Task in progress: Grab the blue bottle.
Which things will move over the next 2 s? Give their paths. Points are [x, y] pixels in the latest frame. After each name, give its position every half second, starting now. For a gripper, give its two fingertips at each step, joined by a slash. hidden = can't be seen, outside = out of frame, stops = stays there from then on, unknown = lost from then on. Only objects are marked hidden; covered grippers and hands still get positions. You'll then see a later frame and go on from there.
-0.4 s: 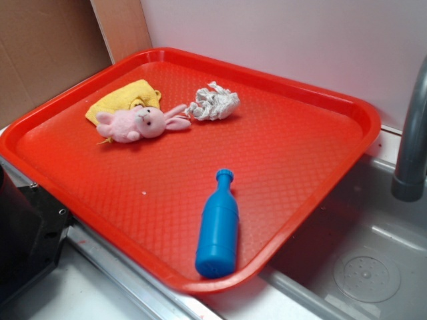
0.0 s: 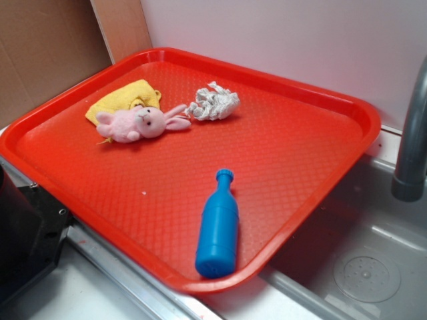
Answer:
robot's right gripper: outside outside [56, 64]/[123, 55] [143, 157]/[213, 153] [181, 233]/[247, 239]

